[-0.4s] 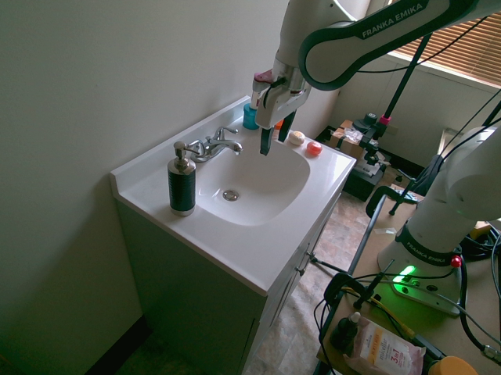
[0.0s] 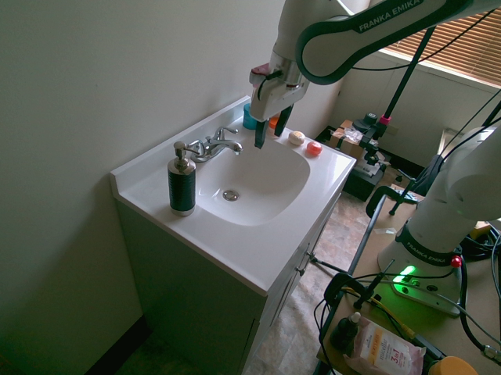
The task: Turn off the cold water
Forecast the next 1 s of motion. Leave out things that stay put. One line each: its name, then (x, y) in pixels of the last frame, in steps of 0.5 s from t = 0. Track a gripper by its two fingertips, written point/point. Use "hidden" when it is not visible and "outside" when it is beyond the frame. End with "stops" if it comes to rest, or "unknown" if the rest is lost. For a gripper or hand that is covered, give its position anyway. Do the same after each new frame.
robot gripper: (258, 148)/(277, 136) (225, 131)/(247, 123) (229, 144)/(250, 132)

